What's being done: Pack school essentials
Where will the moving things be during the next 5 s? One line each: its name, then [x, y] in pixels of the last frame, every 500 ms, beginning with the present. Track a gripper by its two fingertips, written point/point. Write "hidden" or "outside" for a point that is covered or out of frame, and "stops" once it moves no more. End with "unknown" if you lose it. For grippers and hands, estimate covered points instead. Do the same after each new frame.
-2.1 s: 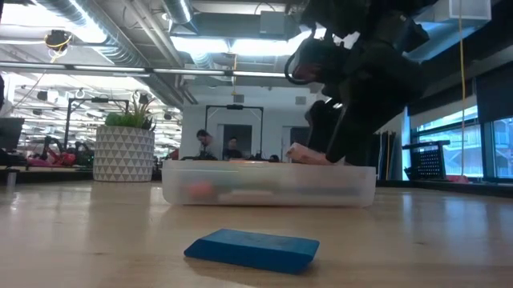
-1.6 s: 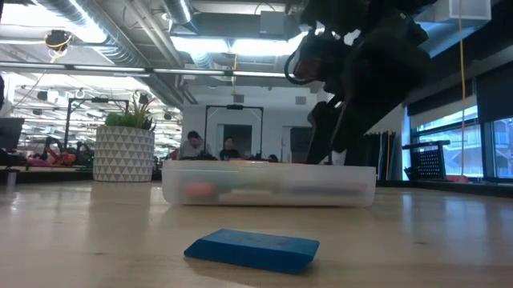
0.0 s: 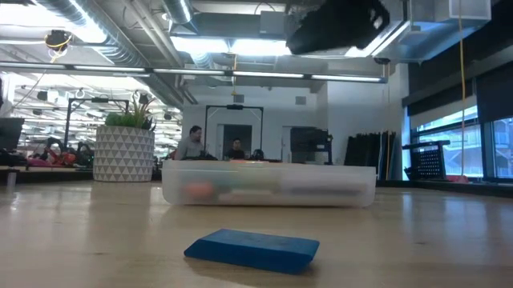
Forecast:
blue eraser: [252, 250] [252, 250] [252, 250] [250, 249] [243, 241] [246, 229] [249, 216] [276, 135] [300, 95] [311, 143] hidden
robot's right gripper: outside/[291, 48] [265, 169]/[256, 178] [266, 286]/[252, 231] [269, 283]/[258, 235] [268, 271]/[261, 244] [270, 269]/[264, 251] [269, 240]/[265, 230] [302, 124]/[298, 129] [322, 98]/[318, 98] [325, 153]/[321, 151] [326, 164]/[320, 162]

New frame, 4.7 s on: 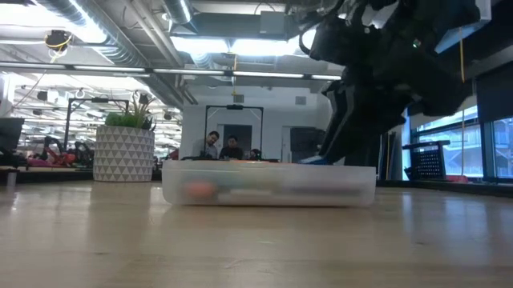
robot's left gripper: outside outside outside [187, 5]/outside [153, 89]/[161, 88] [164, 150]/[167, 149] [172, 165]/[175, 165] [188, 126]/[188, 120] [179, 159]/[176, 156] [177, 165]/[175, 162] [178, 166]/[176, 162]
robot's right gripper: [326, 160]/[321, 157] [327, 166]/[320, 163] [340, 149]/[330, 147] [334, 95]/[334, 95] [324, 108]/[324, 108] [326, 146]/[326, 146] [320, 178]/[320, 178] [317, 191]/[317, 191] [314, 190]/[314, 190] [306, 186]/[306, 186] [305, 183]/[305, 183]

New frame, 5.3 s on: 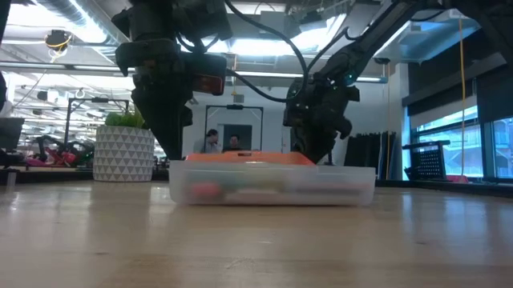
clear pencil box with orange lid: [270, 180] [267, 174] [265, 165] [264, 158] [261, 154] [258, 152] [256, 146] [255, 154] [254, 172] stops
robot's left gripper: [178, 166]/[176, 163] [176, 167]/[174, 164] [180, 167]/[179, 164] [181, 168]/[180, 165] [182, 164]/[181, 161] [183, 149]/[182, 144] [184, 100]/[183, 91] [176, 60]/[176, 50] [176, 91]/[174, 84] [193, 115]/[190, 110] [189, 151]/[186, 149]
robot's right gripper: [300, 175]/[300, 176] [302, 162]/[302, 162] [303, 147]/[303, 147] [304, 132]/[304, 132] [306, 129]/[306, 129] [307, 125]/[307, 125] [308, 114]/[308, 114] [312, 101]/[312, 101] [308, 110]/[308, 110] [306, 119]/[306, 119] [308, 159]/[308, 159]

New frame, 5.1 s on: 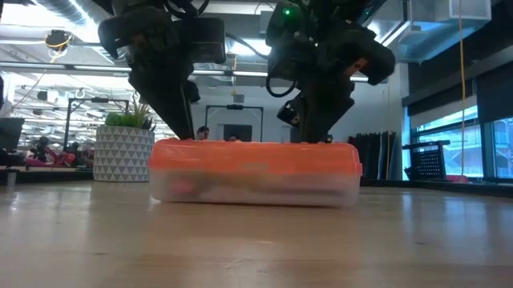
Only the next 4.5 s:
robot's left gripper: [188, 152]/[185, 150] [179, 89]/[179, 89] [158, 33]/[158, 33] [138, 25]/[138, 25] [118, 6]/[118, 6] [115, 15]/[115, 15] [118, 28]/[118, 28] [130, 73]/[130, 73] [133, 79]/[133, 79] [133, 79]/[133, 79]
robot's right gripper: [309, 161]/[309, 161] [311, 99]/[311, 99] [347, 62]/[347, 62] [369, 39]/[369, 39] [387, 47]/[387, 47] [405, 44]/[405, 44] [400, 60]/[400, 60] [400, 73]/[400, 73] stops

